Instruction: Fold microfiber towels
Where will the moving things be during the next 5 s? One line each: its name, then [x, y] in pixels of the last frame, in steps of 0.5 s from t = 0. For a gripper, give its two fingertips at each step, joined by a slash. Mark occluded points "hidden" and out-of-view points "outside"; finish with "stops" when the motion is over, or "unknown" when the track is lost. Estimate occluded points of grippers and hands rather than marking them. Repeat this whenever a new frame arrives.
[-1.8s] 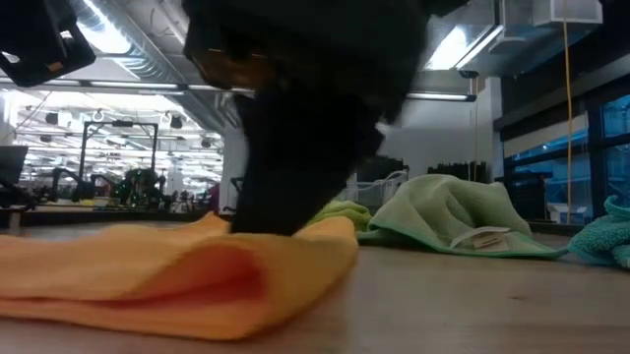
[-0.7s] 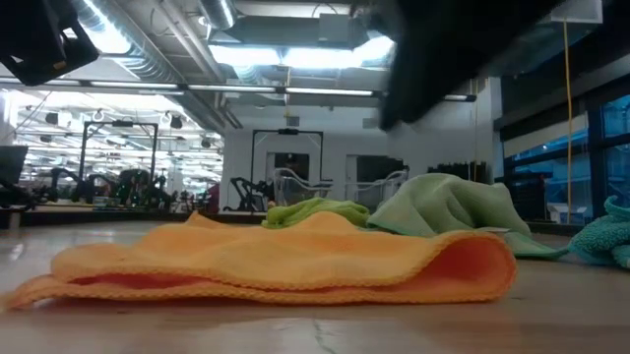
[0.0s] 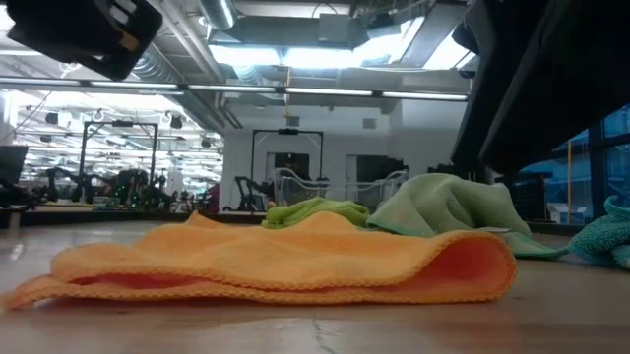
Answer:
orange microfiber towel: [274, 261] [274, 261] [274, 261] [274, 261] [274, 261] [274, 261] [274, 261] [272, 258] [271, 255] [267, 245] [261, 224]
robot's left gripper: [97, 32]/outside [125, 75]/outside outside [137, 26]/outside [153, 186]/[25, 187] [132, 286]/[11, 336] [139, 288]/[33, 338] [144, 293]/[111, 311] [141, 296]/[140, 296] [144, 189]/[143, 189] [161, 117]/[161, 117]
robot's right gripper: [501, 169]/[467, 167] [432, 164]/[417, 161] [337, 139]/[342, 137] [493, 133]/[442, 148] [485, 205]/[430, 189] [488, 299]/[438, 259] [492, 329]/[449, 283] [479, 326]/[444, 285] [450, 305]/[448, 303] [416, 210]/[416, 209] [372, 185]/[372, 185]

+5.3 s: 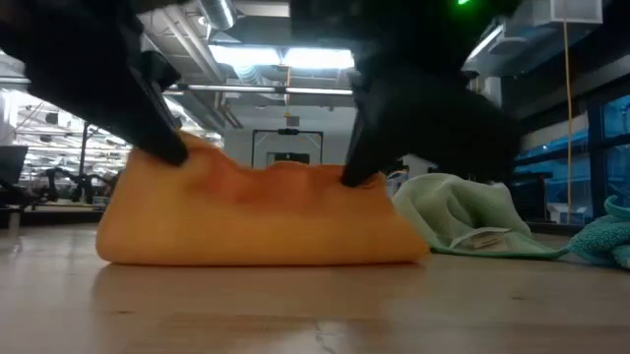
orange microfiber towel: [258, 211] [257, 218] [259, 219] [260, 223] [262, 228] stops
robot's left gripper: [182, 157]/[182, 157] [190, 184]/[189, 184] [191, 194]/[191, 194] [202, 196]/[202, 197] [191, 201]/[189, 208] [189, 197]/[187, 205] [150, 126]/[142, 126] [80, 74]/[55, 67] [79, 73]/[54, 67] [92, 12]/[77, 5] [92, 9]/[76, 1]
robot's right gripper: [348, 182]/[348, 181] [330, 182]/[330, 181] [325, 185]/[325, 184] [322, 204]/[322, 201] [326, 208]/[327, 198] [343, 183]/[343, 173] [392, 128]/[387, 122] [288, 95]/[291, 99] [192, 63]/[223, 79] [213, 250]/[223, 216] [255, 270]/[262, 232]

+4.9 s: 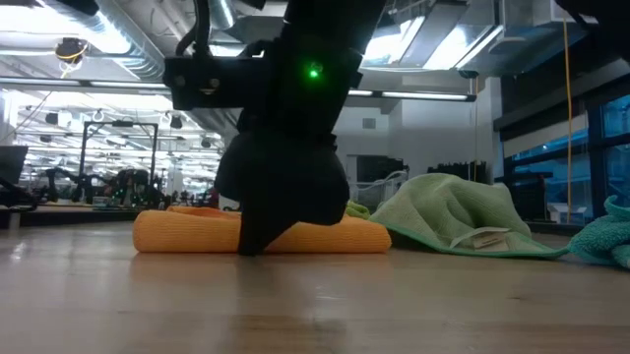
orange microfiber towel: [262, 230] [259, 228] [256, 226] [256, 227] [253, 228] [252, 228] [246, 226] [269, 225] [263, 224] [257, 223] [254, 222]
robot's right gripper: [253, 261]/[260, 224] [258, 275]/[266, 241] [253, 281]/[263, 259] [247, 258]/[254, 230] [279, 264]/[278, 230] [265, 263]/[269, 232] [268, 264]/[273, 234] [291, 259]/[296, 230] [261, 251]/[268, 225] [272, 260]/[283, 236] [252, 245]/[261, 224]

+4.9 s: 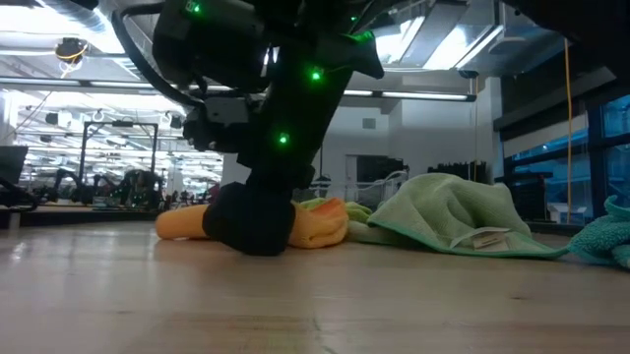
orange microfiber towel: [254, 222] [253, 221] [272, 176] [304, 102] [322, 115] [332, 151] [324, 166] [353, 201] stops
robot's left gripper: [91, 4]/outside [91, 4]/outside [91, 4]/outside [91, 4]/outside [91, 3]/outside [103, 8]/outside [111, 13]/[98, 6] stops
robot's right gripper: [254, 247]/[264, 226] [255, 237]/[258, 230] [263, 151]/[264, 150] [302, 61]/[303, 60] [336, 91]/[336, 90] [327, 132]/[327, 132] [319, 148]/[319, 147] [340, 204]/[340, 203] [344, 202]/[338, 195] [343, 172]/[336, 167] [334, 171]/[337, 170]

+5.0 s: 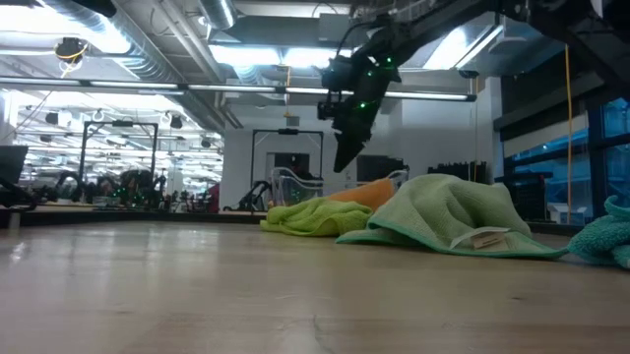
orange microfiber towel: [354, 199] [354, 199] [354, 199] [354, 201] [353, 202] [350, 203] [339, 205] stops
clear plastic bin: [341, 198] [341, 198] [341, 198] [341, 198] [341, 198] [340, 198] [337, 198] [340, 197] [353, 197] stops
robot's left gripper: [111, 13]/[98, 7] [133, 31]/[126, 28] [141, 44]/[135, 42] [139, 44]/[133, 42] [139, 44]/[133, 42] [139, 44]/[133, 42] [140, 43]/[135, 41] [140, 44]/[135, 41] [136, 44]/[130, 42] stops
robot's right gripper: [334, 171]/[337, 170] [333, 185]/[339, 188] [341, 206]/[344, 207] [334, 214]/[337, 214] [336, 219]/[339, 219] [336, 224]/[339, 225] [325, 226]/[328, 227] [335, 224]/[338, 224] [339, 217]/[342, 217] [339, 210]/[342, 210] [327, 194]/[330, 193]

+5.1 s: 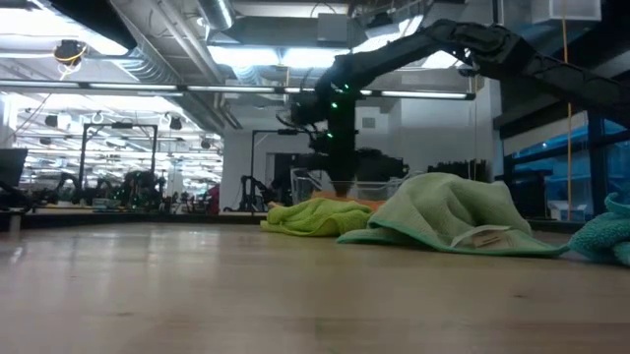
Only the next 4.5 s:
clear plastic bin: [355, 198] [358, 197] [359, 197] [359, 197] [359, 197] [359, 197] [359, 197] [389, 198] [409, 200] [410, 200]
robot's left gripper: [134, 46]/[130, 41] [134, 48]/[129, 44] [127, 72]/[122, 71] [127, 72]/[122, 71] [132, 67]/[127, 64] [145, 52]/[142, 45] [273, 150]/[277, 149] [303, 198]/[307, 199] [307, 181]/[310, 182] [221, 114]/[221, 113]
robot's right gripper: [339, 197]/[342, 196] [343, 223]/[346, 223] [357, 221]/[359, 220] [357, 177]/[359, 176] [368, 67]/[366, 69] [426, 140]/[424, 140] [456, 146]/[456, 146] [455, 134]/[455, 135] [479, 142]/[479, 143] [471, 131]/[472, 132]

